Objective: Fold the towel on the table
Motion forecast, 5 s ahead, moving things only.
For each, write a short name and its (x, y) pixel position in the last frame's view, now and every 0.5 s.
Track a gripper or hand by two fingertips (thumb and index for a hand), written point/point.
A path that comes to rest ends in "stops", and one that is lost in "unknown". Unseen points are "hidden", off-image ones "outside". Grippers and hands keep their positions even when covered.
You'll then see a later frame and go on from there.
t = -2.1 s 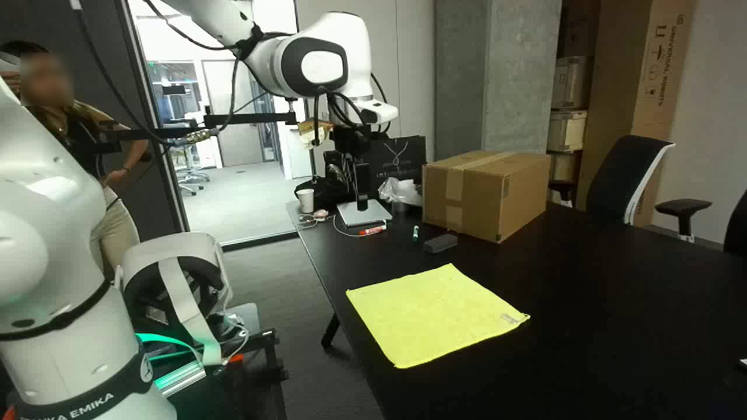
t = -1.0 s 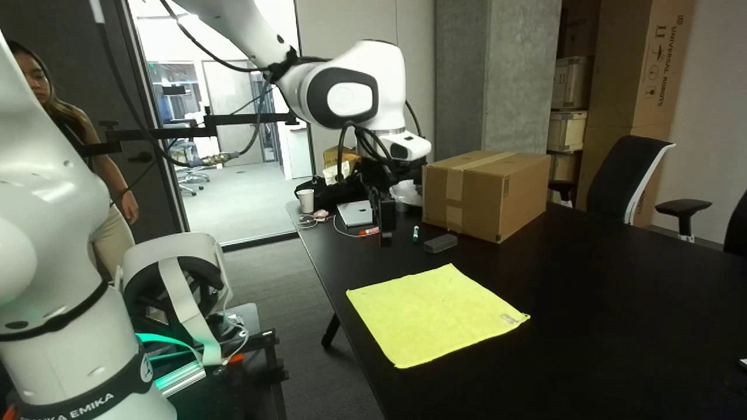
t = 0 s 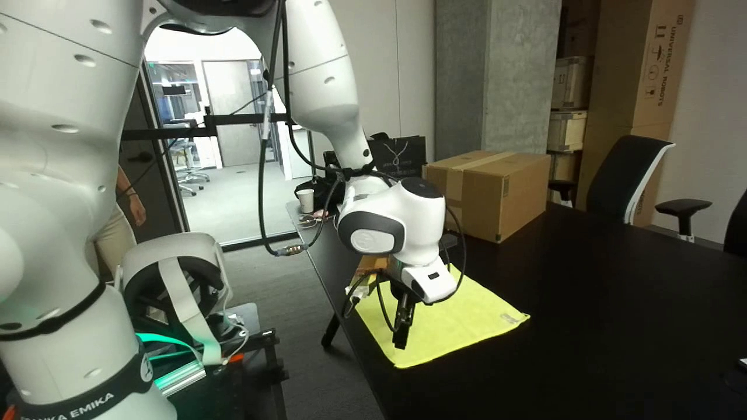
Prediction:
yellow towel: (433, 314) (433, 314) (433, 314) (433, 314) (434, 317) (435, 318) (436, 320) (439, 322) (448, 317) (459, 311) (467, 309)
human hand on the right: (134, 217)/(139, 228) (136, 216)/(141, 226) (139, 214)/(145, 225) (140, 213)/(146, 224) (140, 214)/(146, 224) (142, 214)/(147, 225) (137, 219)/(142, 230) (150, 220)/(154, 232) (166, 219)/(170, 230) (177, 216)/(182, 227) (179, 214)/(184, 224)
human hand on the left: outside outside outside outside outside outside outside outside outside (134, 185)/(139, 192) (154, 190)/(160, 197)
gripper: (400, 346)/(406, 314) (389, 358)/(409, 332) (378, 353)/(406, 334) (379, 368)/(411, 352) (389, 372)/(417, 358) (399, 372)/(421, 359) (412, 367)/(418, 363) (419, 371)/(423, 368) (459, 334)/(462, 331) (488, 293)/(489, 290) (508, 286)/(508, 283)

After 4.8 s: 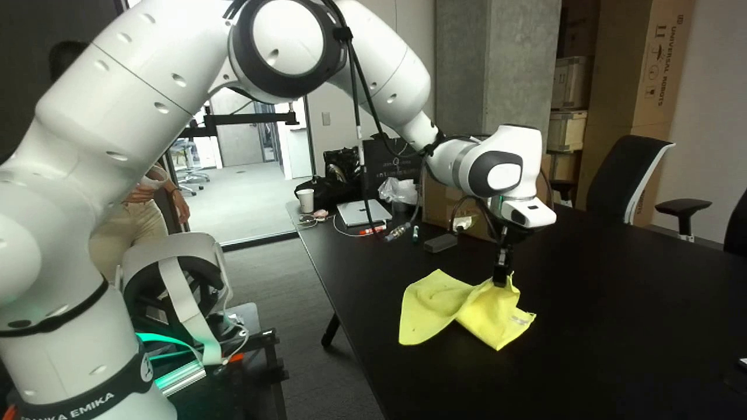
human hand on the right: (179, 215)/(183, 224) (180, 214)/(185, 223) (170, 215)/(173, 225) (153, 218)/(155, 227) (138, 216)/(141, 225) (131, 214)/(135, 224) (133, 213)/(138, 224) stops
human hand on the left: (149, 186)/(155, 192) (161, 198)/(166, 205) outside outside outside (15, 129)/(22, 138) (12, 121)/(17, 131) outside outside outside outside
gripper: (500, 290)/(501, 287) (509, 286)/(509, 283) (514, 292)/(513, 279) (501, 288)/(497, 267) (465, 304)/(462, 282) (463, 309)/(458, 286) (443, 287)/(436, 264) (412, 295)/(404, 272) (414, 317)/(407, 292) (423, 341)/(418, 313) (429, 344)/(424, 316)

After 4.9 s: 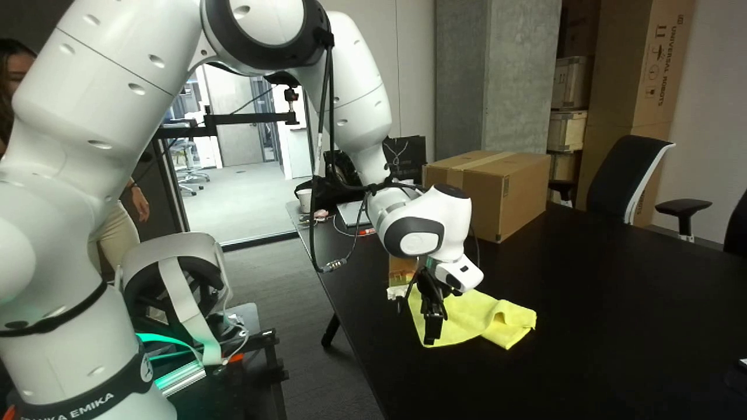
yellow towel: (467, 314) (467, 314) (468, 313) (469, 313) (469, 312) (471, 311) (472, 309) (473, 306) stops
human hand on the right: (138, 211)/(142, 222) (138, 211)/(142, 222) (138, 212)/(143, 222) (138, 212)/(143, 223) (138, 212)/(144, 223) (141, 212)/(146, 223) (144, 212)/(149, 222) (151, 208)/(155, 218) (157, 205)/(162, 215) stops
gripper: (429, 343)/(424, 315) (426, 353)/(422, 324) (428, 350)/(425, 325) (431, 340)/(429, 325) (432, 335)/(431, 324) (433, 327)/(432, 325) (436, 311)/(436, 308) (443, 277)/(442, 275) (448, 269)/(447, 268) (455, 259)/(453, 257) (460, 258)/(450, 252)

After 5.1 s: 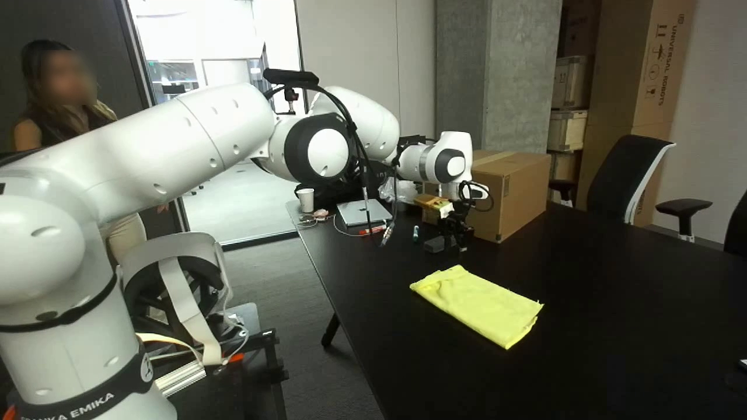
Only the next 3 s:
human hand on the right: (156, 207)/(161, 213) (144, 207)/(149, 217) (121, 211)/(121, 221) (102, 215)/(98, 225) outside outside (106, 187)/(99, 196)
gripper: (462, 258)/(449, 251) (474, 247)/(454, 237) (466, 234)/(447, 223) (445, 232)/(427, 221) (418, 243)/(403, 230) (400, 259)/(386, 242) (382, 271)/(369, 250)

